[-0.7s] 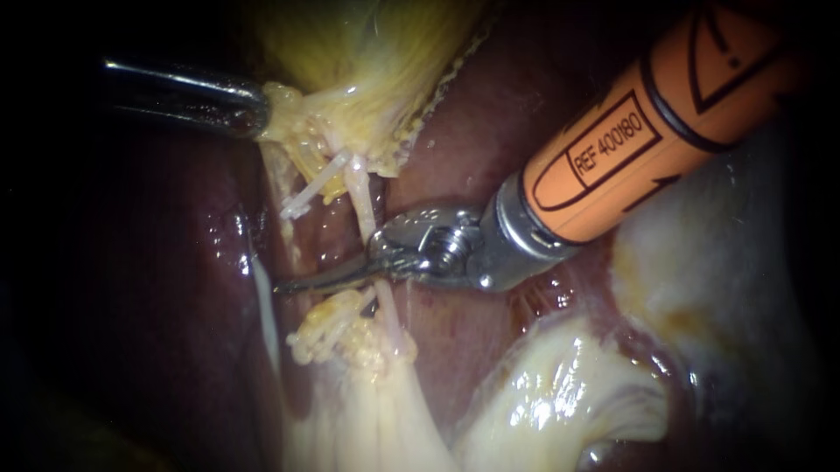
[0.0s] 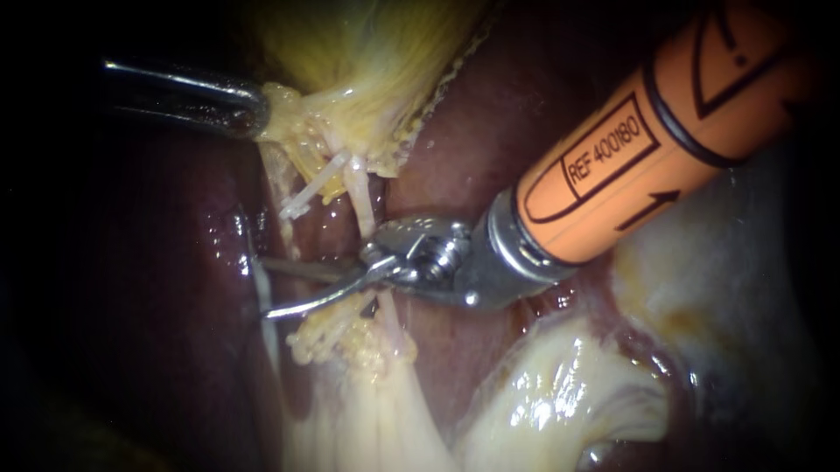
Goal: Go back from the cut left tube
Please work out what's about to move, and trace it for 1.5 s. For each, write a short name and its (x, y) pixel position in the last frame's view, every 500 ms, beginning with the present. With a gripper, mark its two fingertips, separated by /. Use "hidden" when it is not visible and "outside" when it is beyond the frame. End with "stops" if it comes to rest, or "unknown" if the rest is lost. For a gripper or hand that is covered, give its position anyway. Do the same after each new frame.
yellow-green gallbladder: (357, 68) (355, 69) (365, 72) (378, 74)
left gripper (forceps): (281, 105)/(276, 128) (279, 105)/(274, 128) (305, 112)/(300, 136) (338, 120)/(333, 145)
right gripper (curved scissors): (260, 262)/(265, 316) (389, 241)/(386, 322) (460, 229)/(456, 318) (512, 223)/(511, 313)

